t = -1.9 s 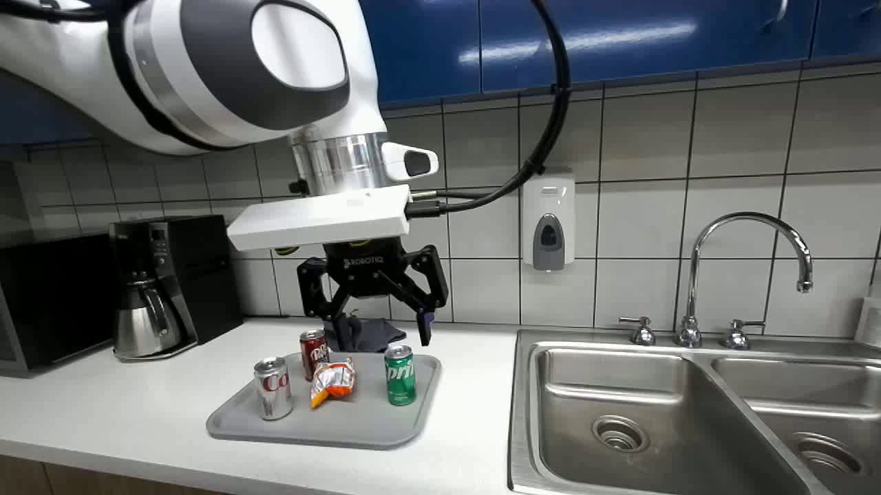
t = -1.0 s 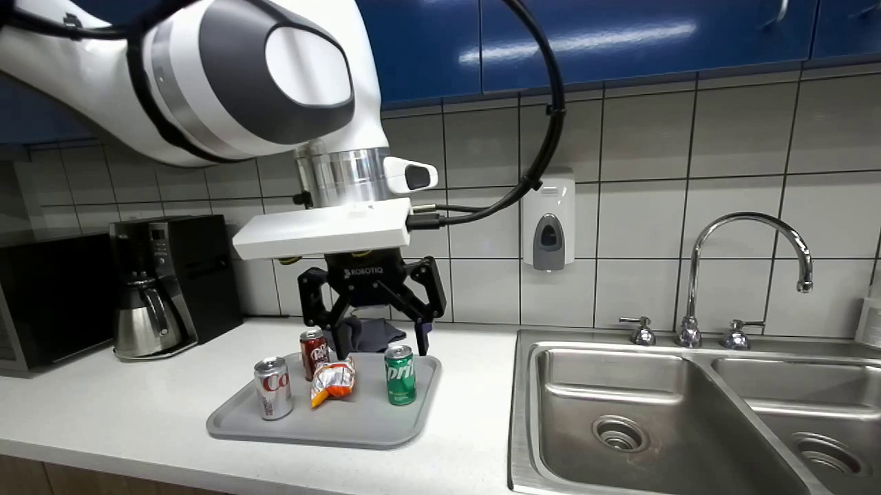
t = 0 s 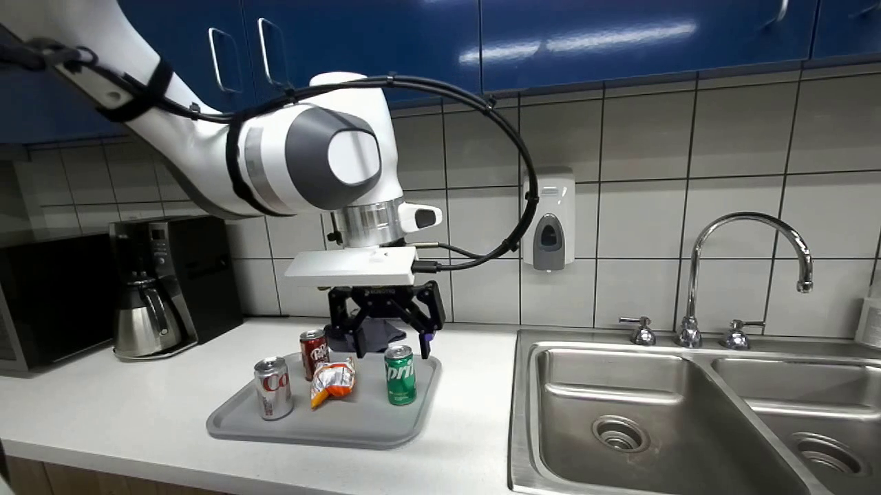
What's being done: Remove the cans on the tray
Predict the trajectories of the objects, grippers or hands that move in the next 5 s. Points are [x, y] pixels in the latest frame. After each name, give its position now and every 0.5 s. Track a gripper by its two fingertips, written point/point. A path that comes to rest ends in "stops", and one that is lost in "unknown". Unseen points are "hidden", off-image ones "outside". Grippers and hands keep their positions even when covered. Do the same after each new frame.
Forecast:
green Sprite can: [401, 375] [401, 375] [401, 375] [401, 375] [401, 375] [401, 375] [401, 375] [401, 374] [409, 365] [418, 355] [448, 357]
gripper: [425, 355]/[366, 357] [434, 340]/[382, 341] [432, 338]/[385, 339] [429, 341]/[386, 341] [421, 347]/[379, 347] [420, 358]/[378, 359] [421, 365]/[379, 366] [420, 368]/[382, 369] [415, 370]/[387, 371] [427, 354]/[399, 355] [466, 345]/[436, 346]

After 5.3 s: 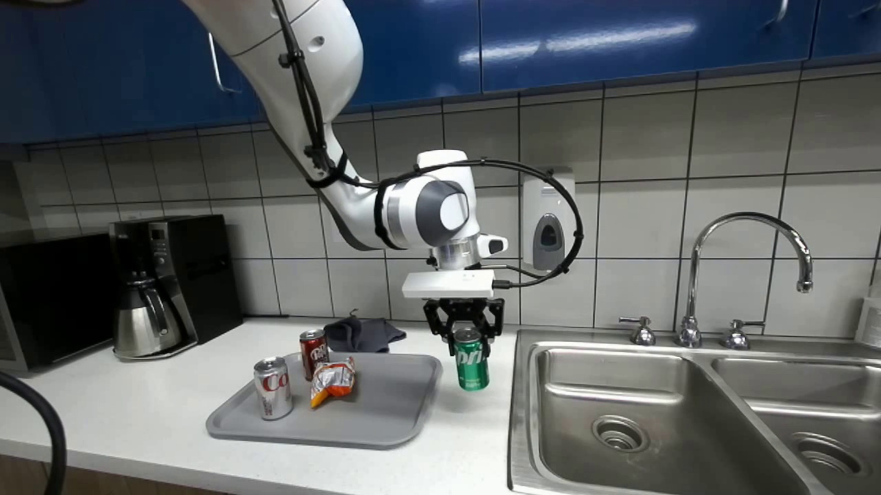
green Sprite can: [471, 360] [472, 380] [471, 395] stops
gripper: [487, 355]/[455, 355] [489, 375]/[457, 374] [488, 389]/[456, 388] [496, 388]/[450, 387] [500, 368]/[452, 368] [486, 335]/[440, 337] [435, 326]/[389, 329] [367, 333]/[321, 335] [312, 334]/[266, 334] [292, 340]/[246, 340] [292, 345]/[246, 346]

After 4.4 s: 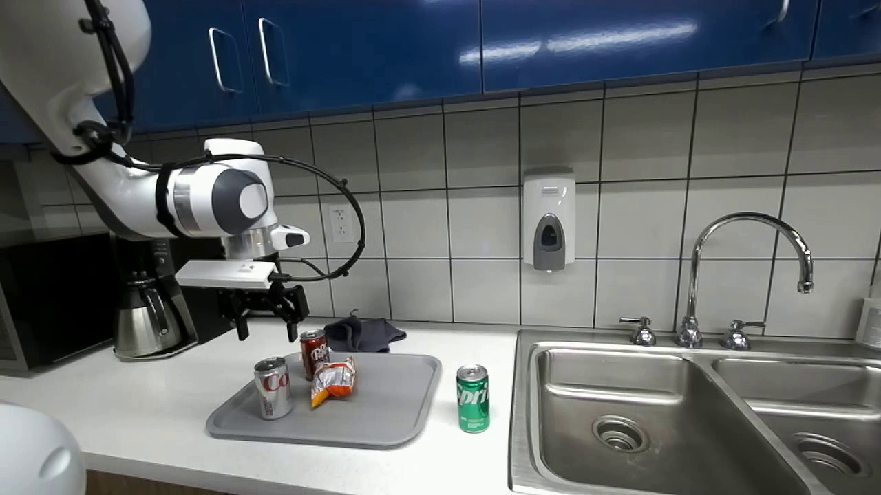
silver Diet Coke can: [274, 388] [274, 388] [274, 388] [274, 388] [274, 388] [274, 388] [274, 388] [272, 388] [264, 388] [237, 374] [211, 367]
gripper: [293, 338]/[247, 338] [292, 345]/[246, 346] [292, 349]/[246, 350] [295, 363]/[249, 365] [294, 369]/[247, 372] [294, 373]/[249, 375] [292, 379]/[248, 381] [289, 385]/[253, 387] [283, 386]/[254, 388] [253, 370]/[222, 373] [227, 360]/[195, 365]

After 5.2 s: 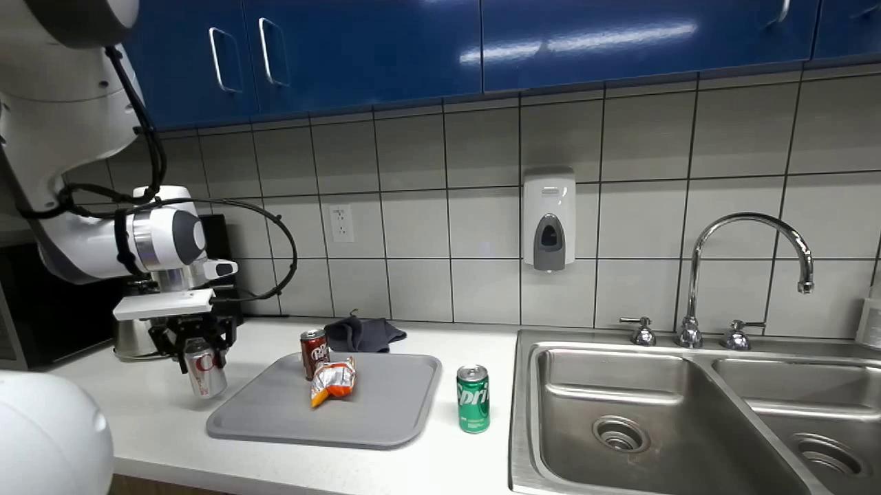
gripper: [222, 364]/[190, 369] [217, 372]/[185, 378] [217, 377]/[185, 384] [222, 367]/[175, 376] [223, 342]/[176, 351] [259, 330]/[217, 337] [310, 326]/[272, 332] [331, 325]/[295, 330] [337, 334]/[302, 338] [338, 342]/[303, 346] [336, 348]/[301, 353]

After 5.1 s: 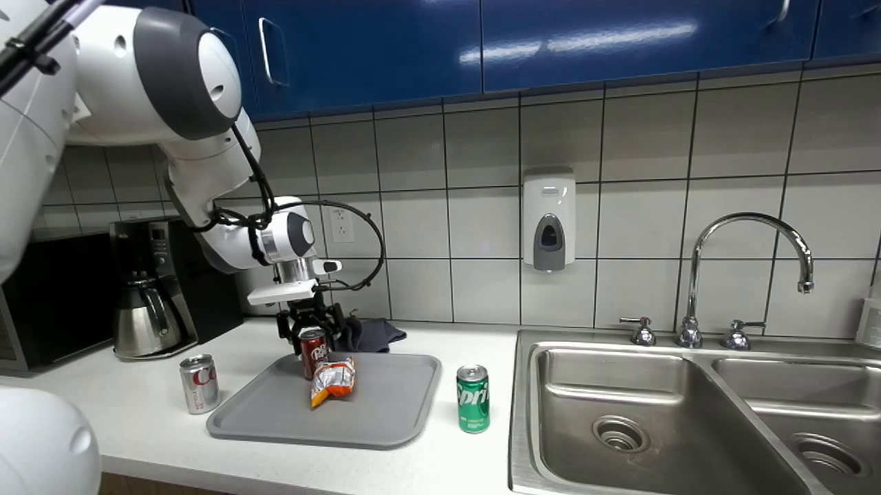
dark red Dr Pepper can: [315, 355] [316, 355] [312, 352] [296, 343] [274, 345] [251, 347] [238, 350] [238, 354] stops
gripper: [336, 349]/[301, 354] [330, 354]/[306, 357] [327, 353]/[303, 356] [310, 342]/[286, 345] [279, 340]/[254, 342] [256, 340]/[229, 343] [254, 349]/[227, 353] [254, 352]/[228, 356] [259, 349]/[224, 355] [261, 337]/[223, 343] [263, 312]/[224, 317]

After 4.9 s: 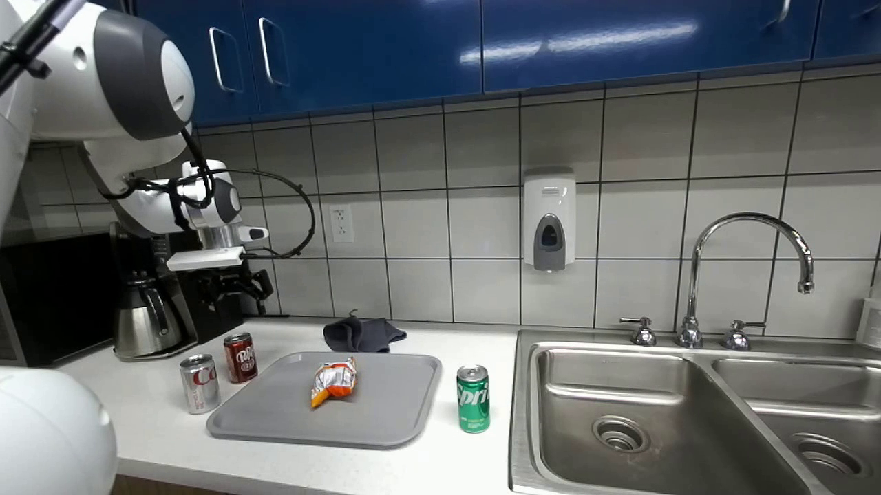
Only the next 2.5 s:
gripper: [263, 314]/[224, 319] [266, 318]/[226, 323] [279, 323]/[238, 328] [284, 329]/[241, 333] [285, 333]/[239, 336] [284, 335]/[235, 339]

